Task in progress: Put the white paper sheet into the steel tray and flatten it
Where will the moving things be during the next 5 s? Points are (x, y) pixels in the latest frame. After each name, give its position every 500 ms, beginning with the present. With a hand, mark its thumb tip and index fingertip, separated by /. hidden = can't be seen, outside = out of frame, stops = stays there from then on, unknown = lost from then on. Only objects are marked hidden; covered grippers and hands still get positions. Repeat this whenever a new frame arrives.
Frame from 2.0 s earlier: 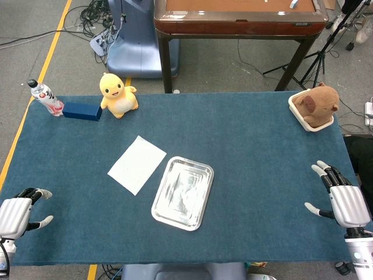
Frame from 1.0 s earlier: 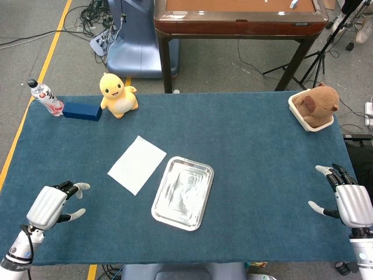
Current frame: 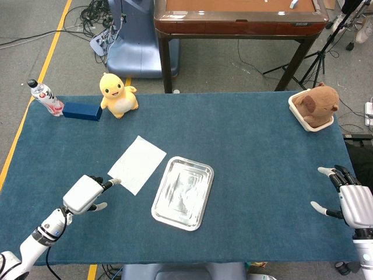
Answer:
left robot hand: (107, 204)/(121, 181) (114, 202)/(129, 181) (121, 200)/(133, 181) (124, 198)/(135, 179) (126, 196)/(135, 179) (127, 195)/(135, 180) (127, 194)/(134, 179) (127, 195)/(134, 180) (128, 195)/(133, 183) stops

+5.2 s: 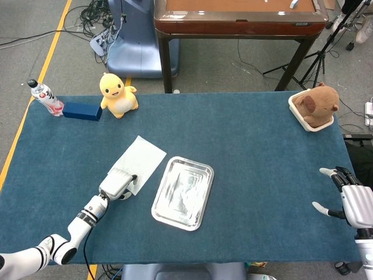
white paper sheet: (137, 164) (137, 164) (137, 164) (137, 163) (138, 161) (138, 160) (139, 162) (142, 166) (144, 171) (147, 177) (154, 182)
left robot hand: (131, 193)/(135, 182) (132, 192)/(135, 182) (132, 192)/(134, 183) (132, 190)/(133, 184) (132, 189)/(133, 184) (132, 187)/(132, 183) (133, 187)/(133, 183) (135, 190)/(135, 186) (137, 195)/(138, 191) (140, 201)/(141, 197) (146, 208)/(147, 204)
right robot hand: (312, 202)/(320, 169) (312, 202)/(320, 169) (312, 202)/(320, 169) (312, 202)/(320, 169) (312, 202)/(320, 169) (312, 202)/(320, 169) (313, 202)/(320, 169) (314, 202)/(321, 169) (318, 202)/(327, 168) (332, 202)/(342, 169) (341, 207)/(349, 173)

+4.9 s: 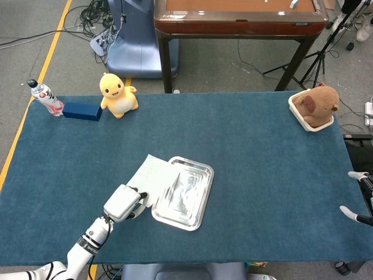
white paper sheet: (152, 181) (159, 187) (168, 194) (170, 196) (173, 198) (180, 202) stops
left robot hand: (145, 206)/(146, 202) (151, 215)/(153, 211) (159, 219)/(161, 215) (161, 219)/(163, 215) (164, 223)/(166, 219) (168, 227)/(170, 223) (168, 230)/(174, 221) (164, 231)/(176, 215) (158, 225)/(174, 209) (156, 221)/(173, 208) (156, 221)/(172, 210)
right robot hand: (340, 206)/(349, 173) (342, 208)/(351, 174) (348, 207)/(358, 173) (350, 206)/(363, 171) (353, 206)/(369, 168) (354, 206)/(371, 169) (356, 206)/(372, 169) (356, 207)/(372, 169) (354, 207)/(371, 169) (354, 207)/(371, 169) (358, 206)/(372, 169)

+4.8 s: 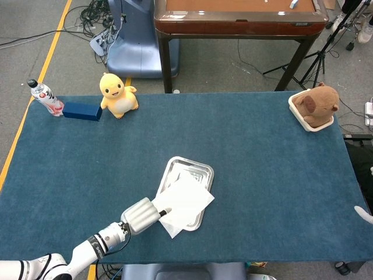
white paper sheet: (181, 204) (181, 204) (181, 204) (181, 203) (182, 202) (185, 201) (185, 198) stops
left robot hand: (155, 220)/(171, 209) (159, 222)/(174, 212) (159, 223)/(174, 212) (160, 222)/(174, 211) (161, 222)/(175, 210) (164, 221)/(178, 209) (163, 218)/(177, 206) (163, 215)/(177, 203) (162, 214)/(176, 202) (162, 216)/(176, 204) (164, 217)/(179, 204)
right robot hand: (355, 206)/(371, 169) (363, 206)/(372, 170) (363, 206)/(372, 170) (364, 206)/(372, 170) stops

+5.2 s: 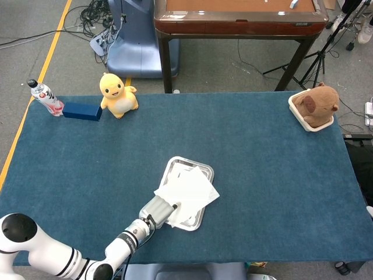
left robot hand: (164, 217)/(180, 204) (165, 208)/(182, 193) (163, 203)/(179, 188) (165, 200)/(181, 186) (170, 197)/(186, 183) (172, 196)/(187, 182) (172, 197)/(186, 183) (170, 196)/(183, 182) (169, 196)/(181, 183) stops

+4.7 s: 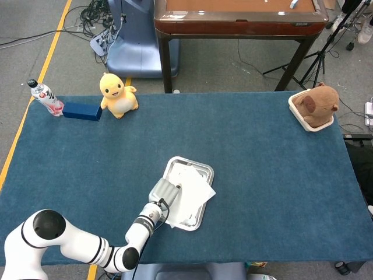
left robot hand: (170, 199)/(181, 185) (168, 197)/(178, 183) (167, 196)/(176, 181) (164, 196)/(175, 180) (159, 197)/(173, 180) (155, 203)/(171, 187) (156, 208)/(171, 192) (156, 211)/(170, 196) (155, 213)/(168, 200) (155, 216)/(168, 203) (156, 219)/(169, 205)

